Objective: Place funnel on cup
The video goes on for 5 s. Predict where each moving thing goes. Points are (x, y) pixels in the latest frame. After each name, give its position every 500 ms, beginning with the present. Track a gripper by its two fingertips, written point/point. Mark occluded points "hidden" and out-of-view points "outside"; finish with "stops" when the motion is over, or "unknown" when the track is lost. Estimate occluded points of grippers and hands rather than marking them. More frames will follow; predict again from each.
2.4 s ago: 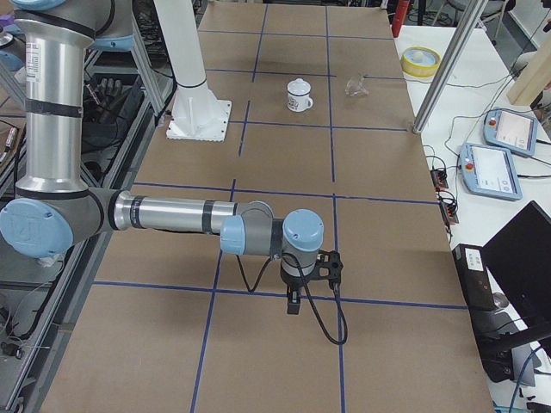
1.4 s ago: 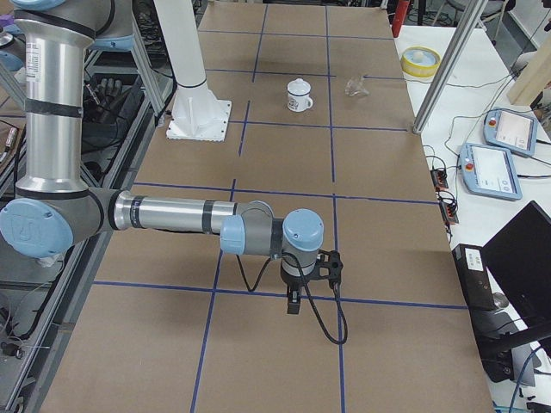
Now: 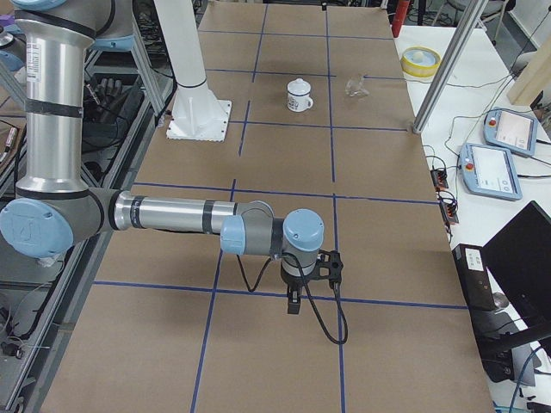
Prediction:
white cup lid: (299, 86) (299, 86) (299, 86) (299, 86) (299, 86) (299, 86) (299, 86) (299, 86) (299, 84) (301, 74) (303, 64)
robot's left gripper: (322, 8)/(322, 15) (317, 32)/(316, 40) (309, 52)/(310, 62) (301, 67)/(302, 78) (297, 75)/(299, 84) (298, 79)/(299, 86) (296, 81)/(297, 88) (296, 82)/(297, 88) (297, 83)/(297, 88) (296, 81)/(297, 85) (298, 65)/(299, 68)

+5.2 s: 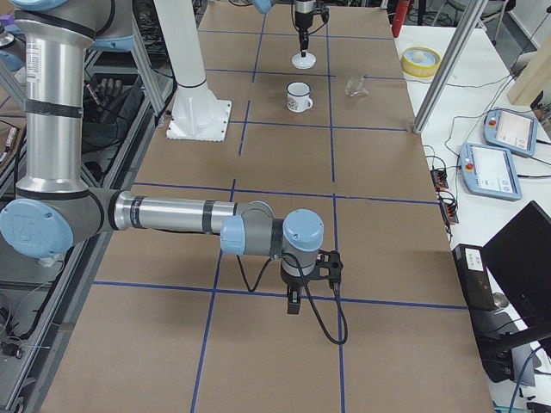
white cup lid: (304, 60) (303, 65) (302, 70) (302, 76) (302, 81) stops
robot's left gripper: (301, 57)/(301, 60) (296, 56)/(297, 59) (297, 67)/(298, 70) (299, 72)/(300, 75) (298, 70)/(300, 77) (301, 67)/(305, 76) (316, 63)/(328, 67) (336, 74)/(352, 72) (342, 84)/(358, 81) (347, 87)/(362, 83) (349, 87)/(364, 83)

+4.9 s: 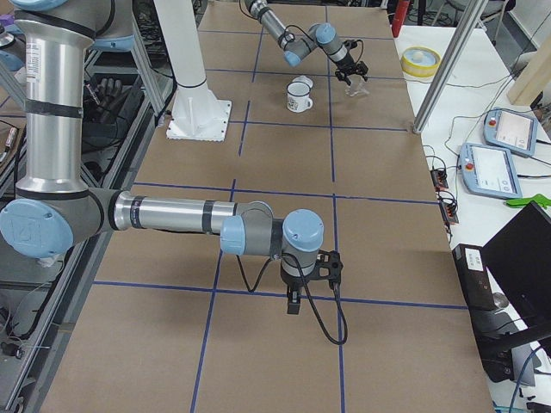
clear funnel: (356, 87) (356, 87) (347, 77) (338, 66) (327, 59) (312, 57) (302, 64) (294, 75) (295, 81) (296, 85) (297, 86)
robot's left gripper: (349, 87)/(364, 83) (353, 87)/(363, 84) (362, 81)/(363, 81) (356, 67)/(357, 67) (333, 61)/(334, 61) (316, 62)/(317, 63) (304, 71)/(304, 72) (296, 84)/(296, 84) (296, 86)/(296, 87) (296, 83)/(298, 89) (295, 68)/(299, 79)

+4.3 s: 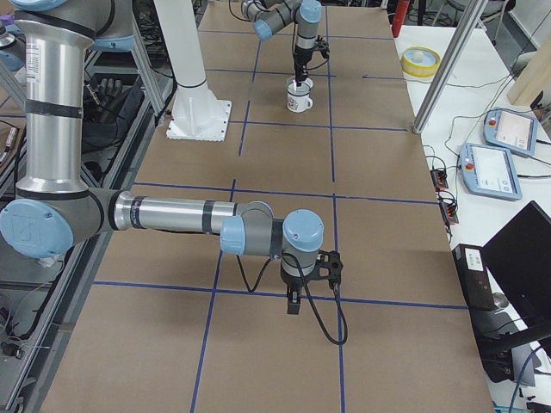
robot's left gripper: (295, 85)/(297, 89) (296, 74)/(300, 85) (299, 54)/(303, 63) (319, 27)/(320, 36) (320, 2)/(317, 10) outside/(308, 5) outside/(306, 3) stops

